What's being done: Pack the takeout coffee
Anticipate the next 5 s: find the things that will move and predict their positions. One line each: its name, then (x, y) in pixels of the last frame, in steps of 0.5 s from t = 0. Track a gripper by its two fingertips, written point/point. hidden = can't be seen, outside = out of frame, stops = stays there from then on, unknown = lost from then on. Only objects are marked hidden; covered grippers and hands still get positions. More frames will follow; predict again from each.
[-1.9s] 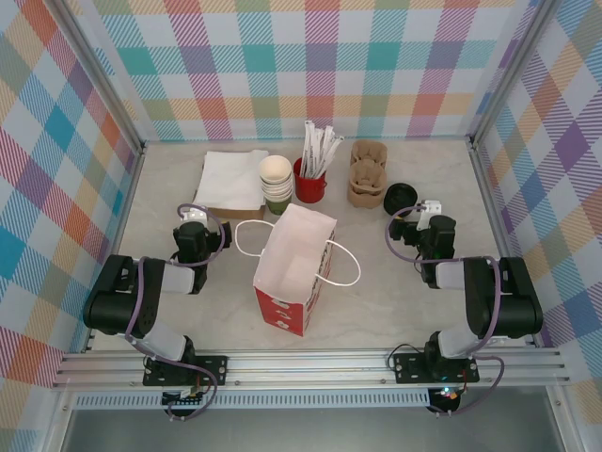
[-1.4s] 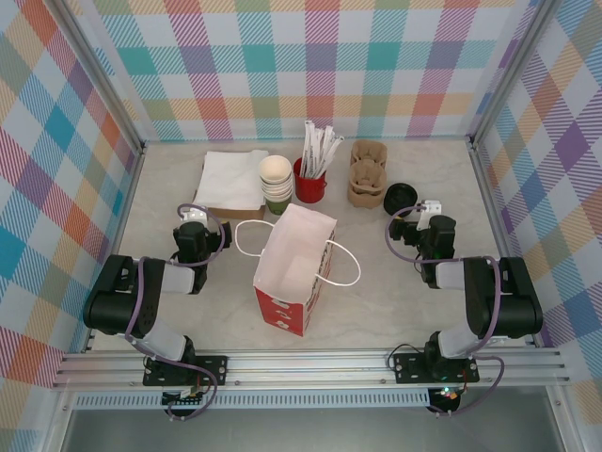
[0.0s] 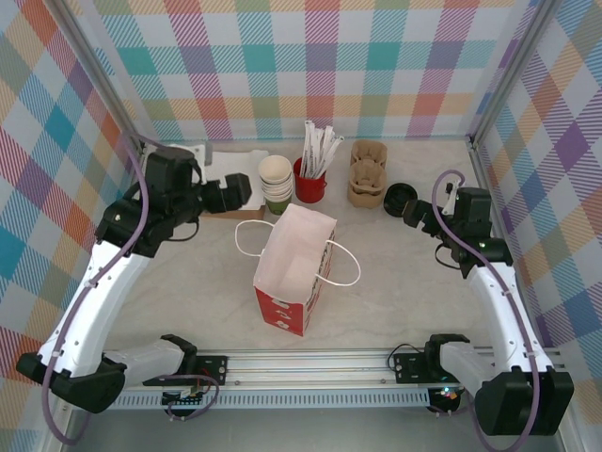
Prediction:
red paper bag with white handles: (293, 269) (293, 269) (293, 269) (293, 269) (279, 246) (265, 223) (213, 198) (150, 173) (150, 187) (157, 196) (157, 196)
robot's left gripper: (207, 187)/(244, 183) (243, 215)/(278, 221) (258, 217)/(285, 223) (267, 221)/(279, 224) (272, 220)/(272, 220) (250, 192)/(251, 192) (174, 140)/(175, 140) (107, 129)/(108, 129) (110, 149)/(110, 149) (117, 163)/(117, 163) (101, 163)/(122, 155)

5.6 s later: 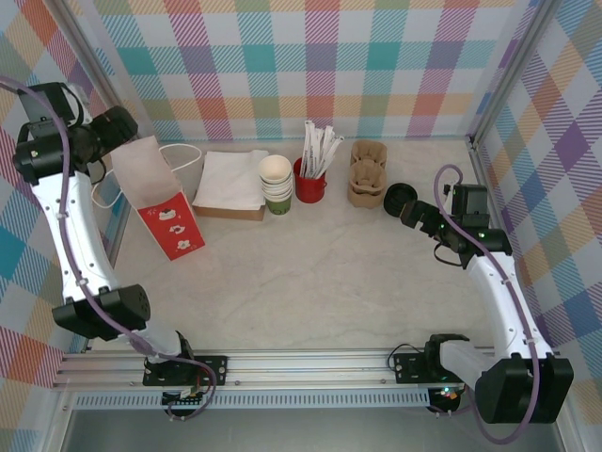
green paper cup: (276, 176) (276, 176) (276, 176) (276, 176) (276, 176) (277, 176) (278, 174) (278, 168) (278, 162) (280, 162) (290, 181)
robot's left gripper: (100, 139)/(128, 123) (187, 174)/(212, 162) (248, 192)/(273, 184) (249, 175)/(274, 167) (252, 167)/(273, 162) (257, 168)/(270, 166) (262, 166)/(265, 166) (264, 167)/(264, 167) (262, 159)/(262, 159) (251, 142)/(251, 142) (273, 175)/(273, 175)
robot's right gripper: (409, 212)/(440, 225) (407, 212)/(437, 226) (404, 214)/(433, 228) (403, 217)/(432, 232) stops

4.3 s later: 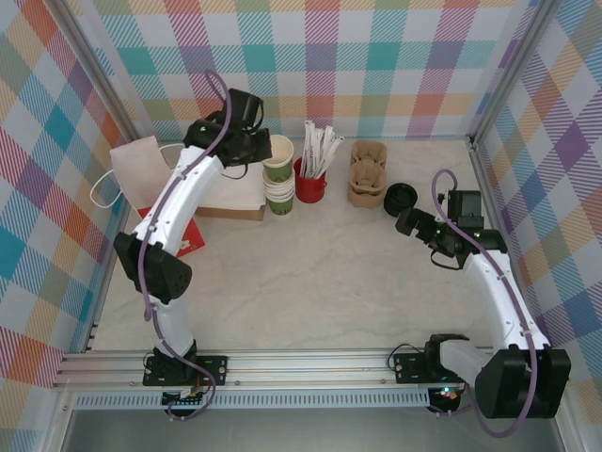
green paper cup: (277, 158) (284, 168) (305, 214) (314, 236) (317, 244) stops
robot's left gripper: (259, 150)/(259, 150) (259, 151)/(259, 151) (291, 205)/(291, 205) (299, 227)/(299, 227) (302, 235)/(304, 235) (295, 230)/(309, 231) (268, 212)/(297, 212) (232, 220)/(270, 218) (227, 220)/(265, 218) stops
robot's right gripper: (402, 222)/(432, 237) (402, 222)/(432, 236) (402, 222)/(431, 236) (401, 222)/(430, 237) (401, 222)/(430, 237) (402, 221)/(431, 234) (401, 212)/(433, 222) (408, 197)/(426, 202) (410, 199)/(422, 202) (412, 201)/(418, 202) (413, 201)/(416, 202)

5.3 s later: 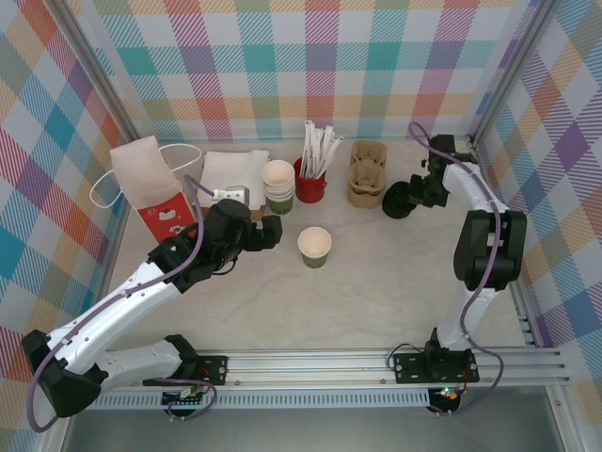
black cup lid: (402, 196) (395, 200) (373, 207) (361, 212) (360, 210) (341, 217) (335, 235) stops
robot's left gripper: (237, 223)/(274, 222) (294, 213)/(326, 212) (340, 208)/(368, 205) (347, 211)/(366, 208) (351, 210)/(356, 210) (328, 212)/(334, 215) (327, 212)/(332, 216) stops
robot's right gripper: (414, 201)/(418, 202) (405, 206)/(408, 207) (382, 212)/(385, 213) (369, 216)/(373, 217) (367, 214)/(374, 216) (364, 199)/(381, 209) (358, 198)/(370, 217) (346, 197)/(354, 214) (343, 204)/(347, 212) (342, 208)/(345, 217) (339, 206)/(342, 215)

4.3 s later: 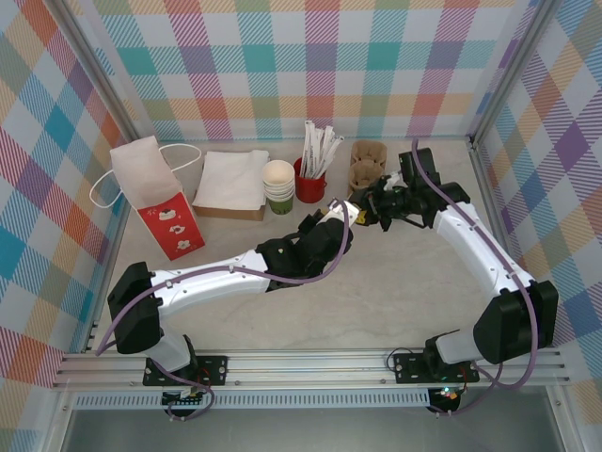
black cup lid: (338, 236) (337, 234) (336, 232) (335, 230) (334, 221) (333, 216) (332, 217) (331, 217) (328, 220) stops
robot's left gripper: (327, 215)/(333, 219) (327, 216)/(333, 220) (330, 215)/(344, 224) (304, 207)/(337, 223) (286, 213)/(317, 207) (303, 231)/(328, 215) (309, 225)/(330, 203) (316, 225)/(332, 202) stops
robot's right gripper: (343, 208)/(345, 213) (340, 207)/(344, 216) (337, 207)/(338, 211) (342, 214)/(343, 217) (342, 213)/(343, 214) (339, 205)/(340, 206) (340, 207)/(340, 208) (339, 206)/(339, 207) (334, 210)/(335, 211) stops

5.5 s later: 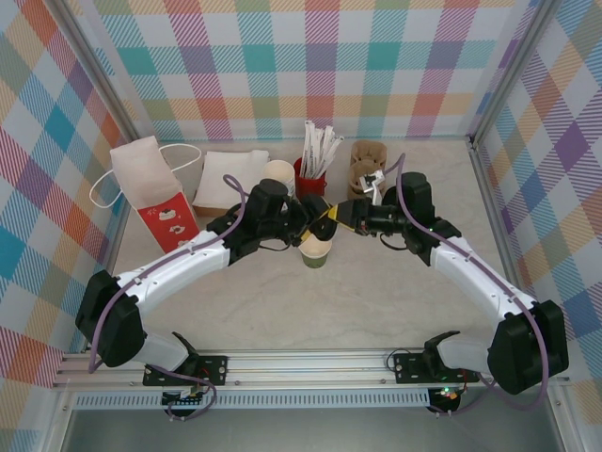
black cup lid: (324, 222) (311, 231) (312, 239) (313, 241) stops
robot's left gripper: (314, 227)/(327, 210) (295, 232)/(315, 220) (298, 236)/(321, 231) (299, 238)/(322, 234) (302, 236)/(324, 232) (305, 235)/(328, 232) (302, 237)/(330, 234) (303, 233)/(333, 230) (287, 231)/(314, 224) (285, 241)/(308, 232) (284, 248)/(305, 239)
robot's right gripper: (329, 214)/(333, 217) (342, 215)/(353, 219) (366, 236)/(387, 240) (366, 238)/(396, 242) (365, 239)/(396, 244) (365, 239)/(396, 244) (365, 240)/(397, 245) (363, 242)/(395, 245) (342, 237)/(369, 242) (328, 235)/(350, 240) (326, 239)/(344, 244)

